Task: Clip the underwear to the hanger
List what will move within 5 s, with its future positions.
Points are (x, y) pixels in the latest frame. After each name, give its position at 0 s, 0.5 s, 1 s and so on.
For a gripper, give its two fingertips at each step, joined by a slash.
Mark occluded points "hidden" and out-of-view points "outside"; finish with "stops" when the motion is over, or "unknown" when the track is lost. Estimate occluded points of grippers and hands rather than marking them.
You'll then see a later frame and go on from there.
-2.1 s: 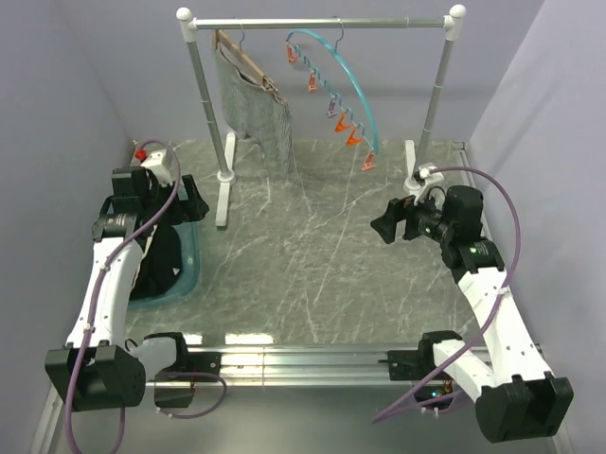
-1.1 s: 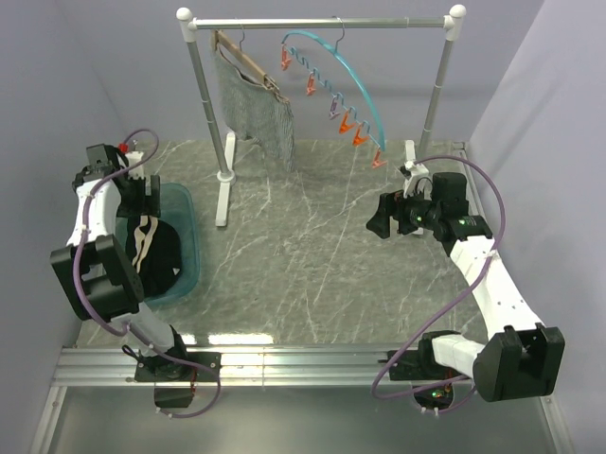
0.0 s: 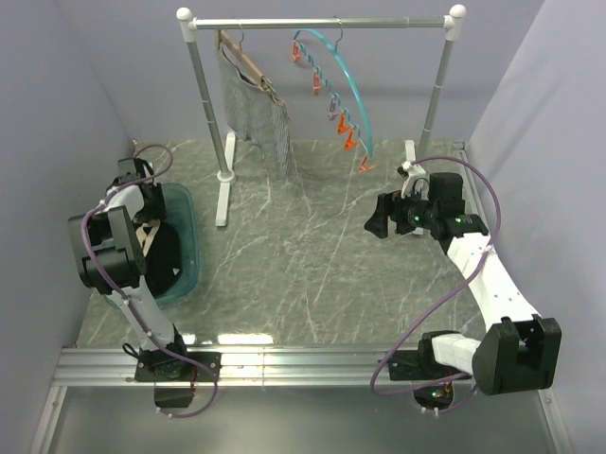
black underwear with beige waistband: (154, 255) (155, 243) (175, 207) (236, 204) (295, 280) (299, 280) (300, 279) (300, 279) (300, 279) (299, 275) (297, 272)
robot's left gripper: (147, 221)/(161, 219) (148, 207)/(148, 207) (171, 159)/(171, 159) (231, 156)/(231, 156) (303, 252)/(303, 252) (327, 241)/(330, 250) (256, 247)/(270, 260) (246, 271)/(262, 279) (254, 273)/(259, 275) (259, 257)/(259, 257) (247, 238)/(247, 238)
robot's right gripper: (366, 225)/(390, 217) (366, 226)/(389, 217) (366, 220)/(389, 207) (368, 210)/(390, 193) (374, 231)/(396, 215) (378, 235)/(394, 224) (360, 241)/(363, 236) (348, 255)/(353, 251) (342, 259)/(343, 258) (348, 261)/(348, 261) (363, 245)/(363, 245)

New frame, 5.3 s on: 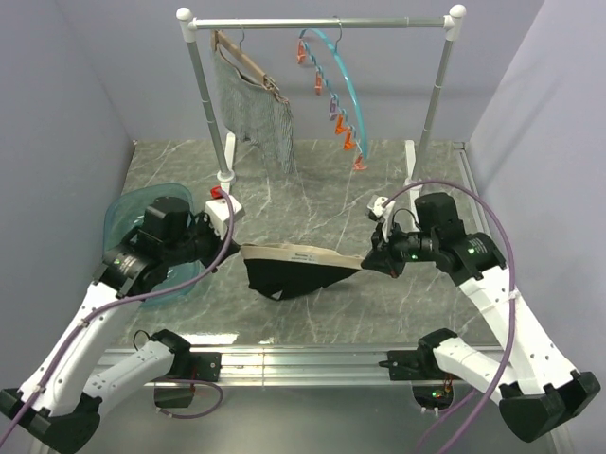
black underwear with beige waistband: (296, 270) (300, 271) (310, 278) (311, 279) (307, 271) stops
robot's left gripper: (238, 247)/(238, 247) (243, 253)/(243, 253) (245, 264)/(245, 264) (259, 249)/(259, 249) (243, 235)/(256, 240) (259, 246)/(267, 246) (254, 235)/(264, 237) (282, 236)/(291, 245) (281, 233)/(290, 242) (282, 231)/(291, 240) (295, 227)/(301, 239)
robot's right gripper: (363, 263)/(363, 263) (360, 273)/(360, 273) (375, 269)/(375, 269) (357, 251)/(358, 251) (355, 237)/(367, 235) (341, 269)/(345, 269) (351, 264)/(356, 265) (353, 229)/(359, 231) (346, 232)/(352, 234) (345, 232)/(345, 232) (342, 232)/(342, 232)

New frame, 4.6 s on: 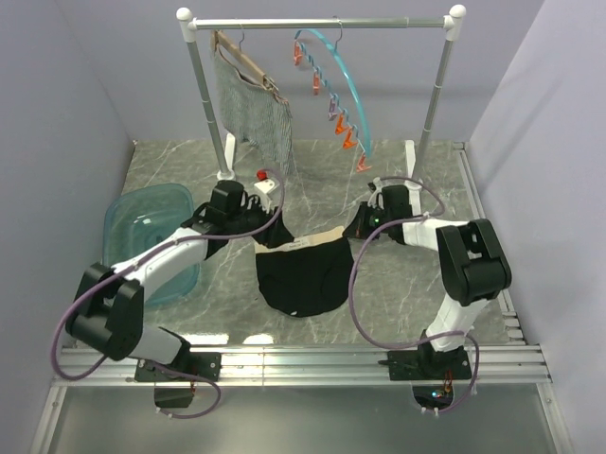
black underwear with beige waistband: (305, 271) (307, 273) (307, 274) (308, 276) (312, 272) (319, 261) (320, 254) stops
robot's left gripper: (284, 230)/(293, 238) (296, 227)/(301, 241) (310, 224)/(307, 244) (327, 232)/(322, 250) (323, 239)/(323, 239) (325, 223)/(325, 223) (325, 218)/(325, 218) (327, 219)/(327, 219) (326, 222)/(326, 222) (328, 225)/(328, 225) (331, 224)/(331, 224)
robot's right gripper: (344, 233)/(344, 233) (339, 235)/(339, 235) (338, 237)/(338, 237) (340, 238)/(340, 238) (346, 236)/(346, 236) (348, 243)/(355, 237) (354, 235)/(361, 224) (344, 243)/(350, 228) (356, 234)/(364, 218) (344, 250)/(350, 223) (345, 232)/(345, 232)

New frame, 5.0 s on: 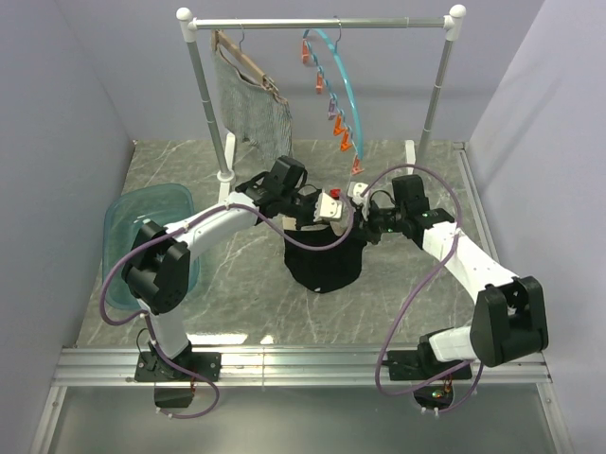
robot's right gripper: (345, 232)/(345, 232) (346, 222)/(346, 222) (349, 226)/(352, 215) (372, 195)/(378, 179) (367, 172)/(370, 153) (359, 174)/(359, 155) (354, 178)/(353, 158) (353, 179)/(352, 156) (354, 188)/(352, 160) (352, 185)/(350, 158) (351, 178)/(350, 156)

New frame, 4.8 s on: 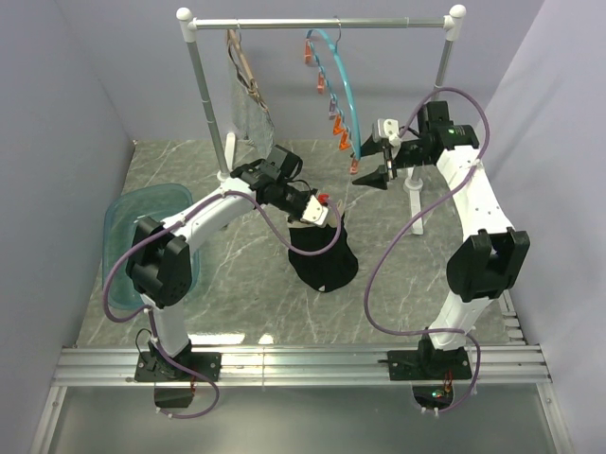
black underwear with beige waistband: (322, 250) (322, 249) (322, 249) (323, 248) (324, 245) (328, 237) (329, 230) (334, 218) (337, 210) stops
robot's left gripper: (328, 223)/(328, 223) (329, 222)/(329, 222) (330, 220)/(330, 220) (330, 220)/(330, 220) (332, 217)/(332, 217) (334, 210)/(334, 210) (337, 205)/(337, 205) (341, 190)/(341, 190) (345, 183)/(345, 183) stops
robot's right gripper: (351, 183)/(350, 158) (349, 174)/(349, 151) (347, 177)/(349, 149) (347, 182)/(350, 151) (347, 174)/(350, 153) (347, 163)/(349, 156) (347, 161)/(348, 154) (348, 164)/(348, 158) stops

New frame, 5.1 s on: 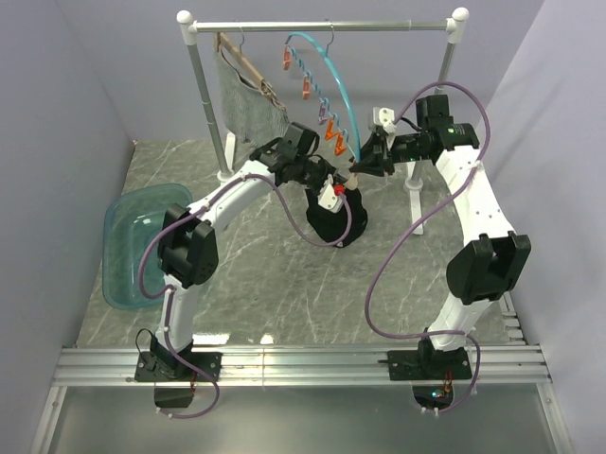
black underwear with beige waistband: (337, 210) (342, 201) (340, 202) (339, 196) (338, 196) (339, 201) (347, 204) (358, 202) (353, 202) (351, 205) (347, 206)
blue curved hanger with clips: (325, 98) (329, 96) (329, 96) (328, 96) (329, 93) (330, 92) (333, 91) (338, 88) (326, 83) (325, 87) (321, 81)
robot's left gripper: (347, 184)/(347, 184) (351, 176)/(351, 176) (351, 176)/(351, 176) (350, 169)/(350, 169) (350, 165)/(350, 165) (350, 167)/(348, 170) (348, 163)/(343, 180) (333, 152)/(336, 174) (330, 137)/(339, 154) (322, 156)/(331, 173) (312, 141)/(322, 154)
robot's right gripper: (349, 169)/(349, 162) (349, 170)/(349, 164) (350, 170)/(350, 164) (351, 170)/(351, 163) (350, 170)/(351, 158) (349, 166)/(353, 145) (353, 159)/(360, 140) (362, 148)/(371, 128) (366, 149)/(379, 127) (375, 162)/(391, 144) (382, 164)/(391, 158)

